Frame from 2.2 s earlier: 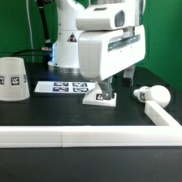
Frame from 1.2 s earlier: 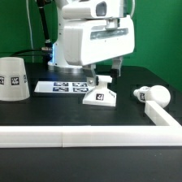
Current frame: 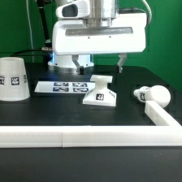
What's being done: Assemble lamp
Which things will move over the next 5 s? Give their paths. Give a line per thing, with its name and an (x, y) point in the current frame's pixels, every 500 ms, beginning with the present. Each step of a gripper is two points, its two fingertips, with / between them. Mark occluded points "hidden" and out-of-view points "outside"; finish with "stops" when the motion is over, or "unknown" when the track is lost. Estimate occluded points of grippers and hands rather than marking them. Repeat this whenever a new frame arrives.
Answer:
white lamp base: (100, 92) (100, 92) (100, 92) (100, 92) (100, 93) (102, 94) (107, 98) (118, 107) (128, 114) (137, 117) (138, 117)
gripper: (84, 74)/(114, 73) (85, 72)/(115, 73) (90, 73)/(117, 74) (88, 81)/(115, 81) (91, 83)/(111, 83) (91, 83)/(111, 83) (98, 88)/(120, 88) (109, 99)/(134, 97) (118, 106)/(144, 103) (127, 109)/(154, 106) (124, 109)/(158, 105)

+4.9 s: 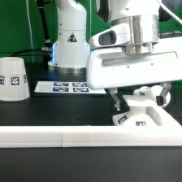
white lamp bulb: (154, 96) (154, 96) (154, 96) (154, 96) (154, 96) (154, 96) (154, 96) (154, 96) (154, 96) (154, 96) (158, 96)
gripper: (124, 110)/(158, 105) (122, 91)/(155, 87) (137, 77)/(166, 73) (144, 81)/(168, 76) (151, 84)/(171, 79) (150, 84)/(170, 78) (145, 82)/(167, 78) (144, 84)/(166, 79) (145, 90)/(167, 86) (146, 97)/(168, 92) (148, 100)/(170, 95)

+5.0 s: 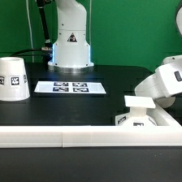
white lamp bulb: (158, 96) (156, 96) (151, 84) (140, 62) (135, 61) (130, 55) (135, 55) (136, 55) (136, 56) (138, 59) (141, 63)
gripper: (148, 100)/(170, 95) (150, 100)/(167, 96) (144, 87)/(163, 83) (127, 62)/(148, 58) (120, 58)/(142, 54) (118, 56)/(141, 53) (123, 53)/(149, 50) (120, 54)/(146, 53) (122, 51)/(149, 50) (122, 59)/(151, 55) (123, 60)/(153, 56)

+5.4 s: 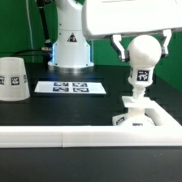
white lamp bulb: (143, 65) (142, 68) (141, 73) (140, 78) (139, 80) stops
gripper: (129, 61)/(158, 57) (128, 63)/(157, 60) (128, 67)/(156, 64) (126, 74)/(154, 72) (125, 73)/(153, 72) (121, 72)/(154, 70) (121, 55)/(155, 53) (122, 60)/(155, 56) (121, 61)/(153, 54) (125, 64)/(157, 58) (125, 68)/(155, 62)

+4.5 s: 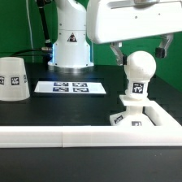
white lamp base: (134, 117) (134, 117) (134, 117) (135, 117) (138, 117) (141, 118) stops
white lamp bulb: (139, 80) (139, 80) (138, 80) (138, 80) (140, 80) (143, 81) (146, 82) stops
gripper: (125, 64)/(157, 58) (125, 68)/(155, 62) (123, 72)/(153, 66) (125, 72)/(150, 67) (126, 71)/(156, 69) (128, 70)/(159, 70) (135, 70)/(160, 72) (133, 69)/(164, 72) (130, 70)/(166, 70) (133, 72)/(166, 69) (140, 74)/(163, 68)

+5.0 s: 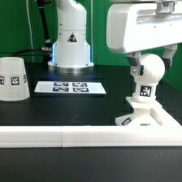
gripper: (140, 74)/(163, 68) (143, 76)/(157, 68) (144, 75)/(154, 69) (137, 73)/(157, 69) (132, 73)/(162, 71) (130, 73)/(161, 72) (131, 72)/(159, 73) (137, 71)/(156, 74) (135, 72)/(157, 75) (130, 72)/(164, 72) (129, 73)/(166, 71)

